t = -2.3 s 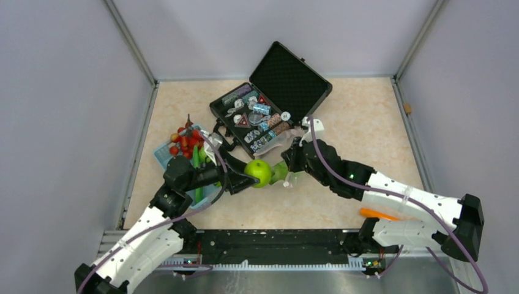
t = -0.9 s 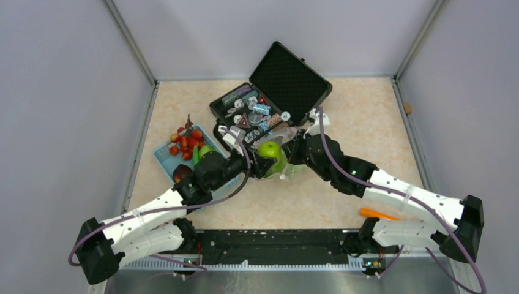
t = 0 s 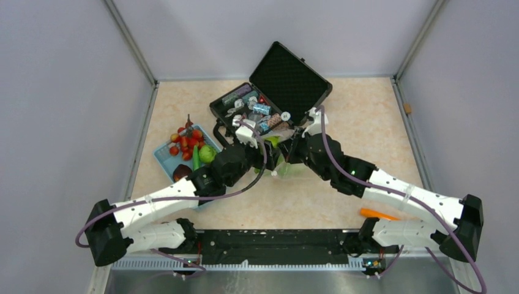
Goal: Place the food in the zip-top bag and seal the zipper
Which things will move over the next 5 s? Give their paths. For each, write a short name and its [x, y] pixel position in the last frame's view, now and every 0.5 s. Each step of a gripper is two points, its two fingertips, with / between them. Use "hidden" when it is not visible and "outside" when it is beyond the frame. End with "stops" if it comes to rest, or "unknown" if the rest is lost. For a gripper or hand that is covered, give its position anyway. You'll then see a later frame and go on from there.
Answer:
green apple: [272, 148] [280, 153] [284, 161] [286, 164] stops
robot's left gripper: [261, 144]/[281, 150] [252, 136]/[274, 144] [220, 145]/[244, 144] [199, 154]/[220, 146] [191, 158]/[212, 148] [189, 160]/[205, 151] [190, 161]/[204, 154] [189, 160]/[203, 153] [193, 162]/[200, 158] [194, 159]/[198, 157] [190, 150]/[194, 148]
robot's right gripper: [278, 144]/[278, 144] [290, 134]/[290, 134] [295, 139]/[295, 139] [290, 143]/[290, 143] stops

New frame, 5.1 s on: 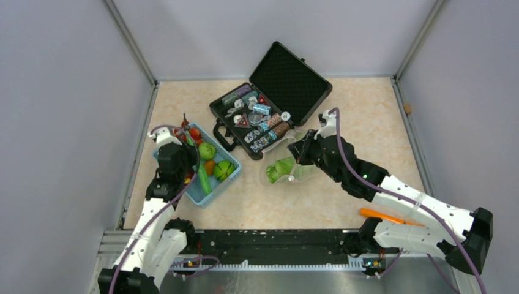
green apple: [285, 166] [285, 166] [285, 166] [281, 167] [274, 167] [273, 163] [273, 160] [275, 158] [313, 156] [311, 160] [292, 167]
clear zip-top bag: [289, 159] [289, 159] [289, 159] [286, 160] [279, 162] [274, 164] [272, 166] [282, 165] [317, 162] [315, 162] [297, 164]
green lettuce leaf: [276, 172] [276, 172] [276, 172] [273, 173] [264, 175] [263, 178] [265, 183] [276, 181] [314, 176] [308, 174] [285, 175]
green cucumber: [199, 166] [204, 151] [215, 149] [231, 153] [266, 151] [266, 154] [265, 164] [272, 171] [309, 166] [307, 165] [288, 164]
robot's left gripper: [192, 150]/[195, 148] [196, 135]/[200, 134] [208, 134]/[210, 136] [224, 139]/[225, 143] [264, 138]/[265, 143] [273, 131]/[275, 136] [262, 136]/[271, 150] [240, 134]/[255, 152] [222, 134]/[243, 143] [194, 152]/[217, 146] [186, 160]/[208, 150]
robot's right gripper: [289, 145]/[289, 145] [289, 145]/[289, 145] [288, 145]/[289, 145] [284, 147]/[284, 147] [275, 148]/[275, 148] [276, 146]/[277, 146] [277, 139]/[277, 139] [280, 140]/[280, 140] [327, 115]/[328, 115] [296, 146]/[297, 146] [294, 144]/[294, 144]

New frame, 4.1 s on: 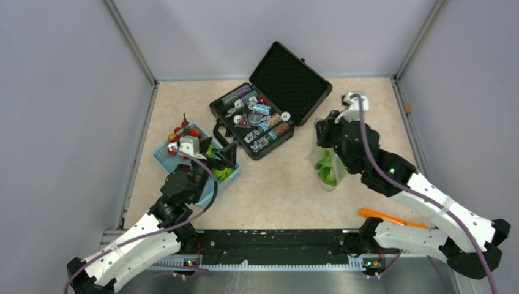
green apple: [327, 155] [305, 162] [292, 167] stops
clear zip-top bag: [329, 161] [309, 163] [296, 164] stops
green lettuce leaf: [328, 174] [301, 174] [284, 175] [283, 175] stops
green cucumber: [322, 165] [301, 164] [288, 164] stops
dark red apple: hidden hidden hidden [185, 175] [185, 175] [186, 174] [192, 173] [194, 170] [196, 158] [223, 136] [256, 162]
robot's left gripper: [214, 137]/[236, 140] [192, 155]/[215, 148] [187, 161]/[208, 151] [182, 163]/[199, 148] [174, 163]/[191, 148] [175, 173]/[193, 158] [183, 175]/[201, 162] [186, 174]/[200, 164] [187, 162]/[201, 153] [220, 137]/[230, 137] [254, 158]/[259, 170]
robot's right gripper: [316, 121]/[317, 121] [295, 145]/[296, 145] [294, 144]/[294, 144] [292, 145]/[292, 145] [291, 146]/[292, 146] [291, 146]/[292, 146] [291, 146]/[291, 146] stops

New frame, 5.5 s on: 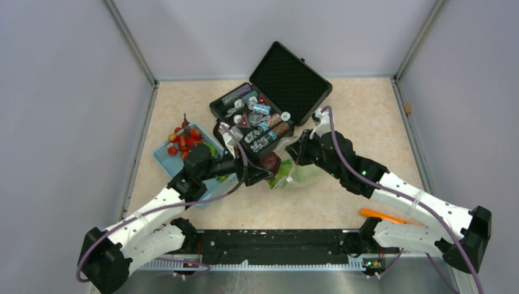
green apple: [289, 167] [289, 167] [289, 167] [292, 167] [297, 165] [311, 160] [319, 158] [312, 162] [310, 164] [307, 165] [304, 164]
clear zip-top bag: [294, 164] [293, 162] [292, 160] [294, 159] [298, 159] [311, 155] [317, 154] [312, 158] [310, 160] [308, 161] [303, 161]
green lettuce leaf: [280, 175] [279, 173] [276, 170] [279, 168] [285, 167] [302, 169] [311, 169] [304, 172] [302, 174] [299, 175] [294, 174]
green cucumber: [284, 163] hidden hidden hidden [291, 158] [303, 159] [309, 159] [303, 160] [301, 161] [299, 162] [295, 162]
dark red apple: [269, 164] [277, 155] [276, 150] [282, 151] [303, 148] [312, 144] [315, 143] [313, 146] [312, 148] [310, 149] [306, 147]
robot's left gripper: [267, 161]/[273, 172] [271, 154]/[282, 163] [274, 151]/[286, 158] [275, 150]/[290, 162] [275, 148]/[289, 163] [249, 136]/[268, 147] [226, 143]/[248, 143] [200, 158]/[221, 150] [210, 173]/[230, 166] [217, 176]/[234, 170] [217, 169]/[232, 164]
robot's right gripper: [286, 147]/[286, 147] [286, 145]/[286, 145] [281, 145]/[282, 145] [290, 143]/[290, 143] [302, 140]/[302, 140] [321, 126]/[322, 126] [325, 128]/[326, 128] [321, 134]/[322, 134] [315, 138]/[316, 138] [308, 137]/[309, 137] [306, 137]/[306, 137]

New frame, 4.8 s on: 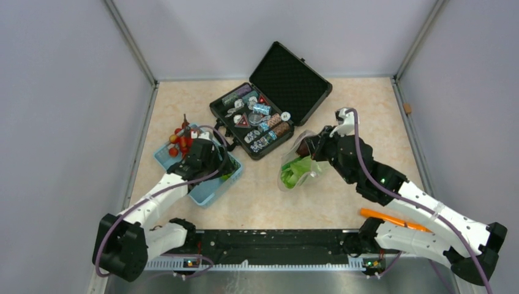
green apple: [304, 164] [304, 164] [303, 165] [299, 167] [295, 167] [292, 167] [291, 167] [292, 167] [293, 167] [304, 166] [319, 165]
clear zip-top bag: [303, 161] [303, 161] [302, 162] [298, 163] [296, 163] [292, 162] [291, 160] [292, 159] [293, 159] [303, 159] [316, 160]
green lettuce leaf: [294, 174] [294, 174] [293, 175] [288, 175] [284, 175] [279, 173] [277, 171] [279, 170] [280, 169] [295, 172] [314, 177]
green cucumber: [295, 162] [295, 162] [294, 162] [290, 164] [287, 165] hidden hidden hidden hidden hidden [313, 166]
dark red apple: [306, 147] [306, 147] [307, 149] hidden hidden hidden hidden hidden hidden hidden [316, 153]
small green striped watermelon: [226, 169] [222, 163] [237, 155] [250, 159] [269, 161] [275, 159] [277, 156] [280, 155] [284, 154] [299, 151] [319, 148]
robot's left gripper: [218, 173]/[234, 168] [214, 167]/[229, 162] [229, 158]/[242, 156] [242, 155]/[251, 159] [265, 160]/[274, 170] [269, 158]/[281, 166] [268, 157]/[282, 164] [271, 157]/[286, 166] [272, 156]/[288, 168] [255, 146]/[274, 158] [245, 145]/[265, 153]
robot's right gripper: [306, 137]/[306, 137] [306, 137]/[306, 137] [304, 139]/[304, 139] [300, 140]/[300, 140] [289, 144]/[290, 144] [286, 146]/[286, 146] [279, 144]/[279, 144] [285, 141]/[286, 141] [286, 140]/[286, 140] [306, 124]/[307, 124] [322, 124]/[322, 124]

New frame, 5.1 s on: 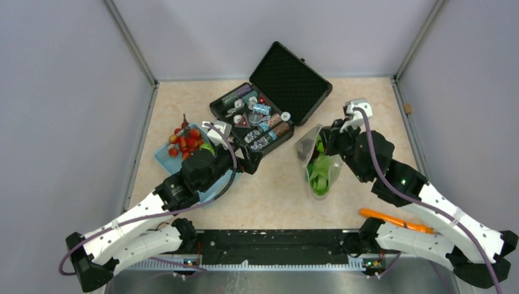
green apple: [323, 165] [313, 165] [303, 166] [292, 166] [284, 162] [295, 165] [298, 171] stops
clear zip-top bag: [319, 161] [311, 161] [302, 162] [292, 161] [285, 156] [295, 159] [298, 166] stops
green lettuce leaf: [319, 179] [306, 177] [292, 175] [279, 172] [272, 165] [283, 168] [285, 178] [283, 177] stops
green cucumber: [313, 166] [303, 165] [293, 165] [282, 164] [277, 160] [287, 162] [290, 169] stops
dark red apple: [316, 153] [309, 152] [301, 152] [292, 150] [285, 149] [297, 151] [300, 157] stops
small green striped watermelon: [324, 147] hidden hidden hidden [302, 151] [311, 149] hidden hidden hidden hidden hidden
robot's left gripper: [242, 145]/[263, 151] [246, 149]/[266, 156] [268, 157]/[282, 164] [268, 153]/[271, 154] [261, 134]/[261, 134] [261, 132]/[282, 138] [219, 144]/[241, 142] [201, 160]/[222, 151] [201, 169]/[220, 158] stops
robot's right gripper: [318, 127]/[318, 127] [308, 136]/[308, 135] [300, 134]/[300, 134] [295, 136]/[295, 136] [295, 135]/[296, 135] [313, 130]/[314, 130] [292, 142]/[293, 142] stops

